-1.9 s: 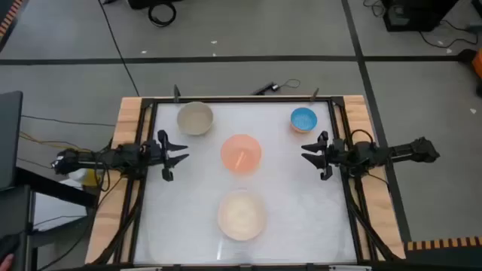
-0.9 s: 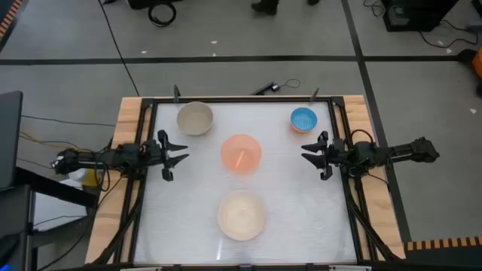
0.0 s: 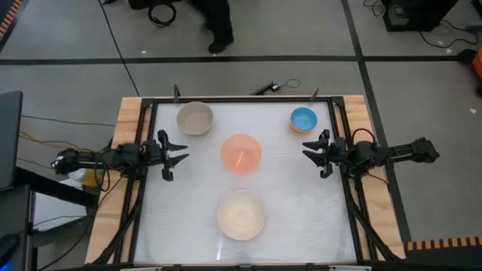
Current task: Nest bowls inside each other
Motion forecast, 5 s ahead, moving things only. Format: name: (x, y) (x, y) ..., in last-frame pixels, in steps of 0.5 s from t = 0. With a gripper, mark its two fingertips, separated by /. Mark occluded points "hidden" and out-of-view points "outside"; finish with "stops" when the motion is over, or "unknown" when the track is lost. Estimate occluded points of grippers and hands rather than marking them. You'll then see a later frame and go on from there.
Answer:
robot's left gripper: (188, 148)/(189, 155) (185, 144)/(186, 151) (185, 143)/(186, 150) (187, 133)/(192, 142) (195, 125)/(202, 134) (199, 115)/(206, 124) (197, 114)/(204, 122) (203, 117)/(210, 127) stops
robot's right gripper: (303, 149)/(303, 142) (304, 146)/(304, 139) (307, 130)/(310, 126) (296, 130)/(299, 126) (276, 132)/(281, 127) (258, 128)/(265, 123) (240, 129)/(248, 123) (228, 130)/(235, 124) (241, 134)/(247, 128) (253, 140)/(258, 133) (254, 140)/(256, 138)

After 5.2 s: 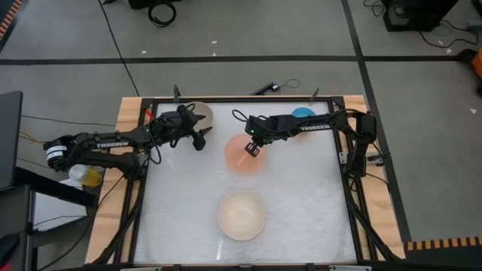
translucent orange bowl: (245, 154) (244, 158) (246, 173) (243, 196) (238, 214) (243, 215) stops
robot's left gripper: (206, 117)/(212, 127) (207, 118)/(213, 128) (210, 120)/(214, 131) (215, 140)/(217, 150) (214, 152)/(216, 163) (213, 153)/(215, 163) (208, 149)/(213, 159) (204, 146)/(209, 156) (198, 130)/(205, 139) (195, 127)/(198, 134) (207, 140)/(207, 140)
robot's right gripper: (255, 140)/(255, 140) (254, 141)/(254, 141) (255, 155)/(255, 155) (251, 172)/(251, 172) (242, 192)/(242, 191) (252, 196)/(252, 195) (251, 191)/(254, 182) (260, 180)/(266, 168) (271, 170)/(279, 159) (270, 169)/(277, 159) (277, 162)/(281, 155)

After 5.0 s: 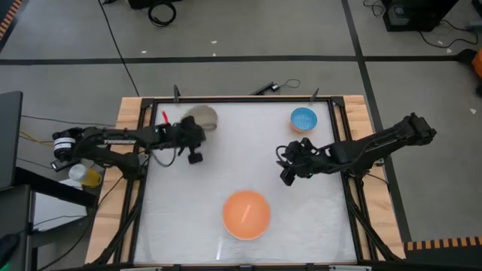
grey-beige bowl: (200, 123) (232, 184) (247, 207) (248, 214) stops
small blue and orange bowl: (304, 120) (304, 120) (304, 120) (304, 120) (302, 123) (300, 127) (291, 138) (258, 178) (247, 210) (249, 217) (250, 215)
robot's left gripper: (207, 140)/(207, 140) (220, 203)/(220, 203) (234, 220)/(232, 222) (236, 220)/(229, 231) (238, 192)/(233, 206) (226, 162)/(225, 175) (220, 158)/(221, 168) (220, 151)/(222, 161) (220, 151)/(222, 160) (217, 151)/(219, 160) (205, 153)/(206, 161)
robot's right gripper: (277, 162)/(281, 155) (286, 158)/(290, 152) (292, 158)/(297, 152) (297, 151)/(304, 144) (298, 131)/(306, 124) (296, 131)/(302, 126) (284, 144)/(284, 144) (257, 197)/(257, 196) (252, 227)/(250, 220) (259, 208)/(259, 192) (284, 176)/(287, 163)

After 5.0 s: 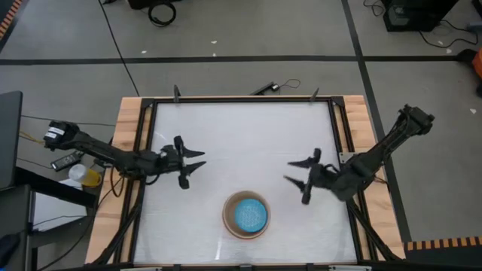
robot's left gripper: (205, 153)/(206, 161) (201, 148)/(202, 155) (191, 146)/(191, 153) (185, 147)/(186, 154) (188, 148)/(188, 155) (187, 150)/(187, 150) (188, 151)/(188, 151) (188, 148)/(188, 149) (186, 143)/(186, 144) stops
robot's right gripper: (284, 176)/(287, 163) (304, 148)/(307, 142) (315, 145)/(316, 139) (313, 151)/(314, 146) (309, 159)/(310, 153) (310, 159)/(310, 159) (310, 162)/(310, 162) (309, 157)/(309, 157) (304, 151)/(304, 151) (303, 139)/(303, 139) (304, 137)/(304, 137)

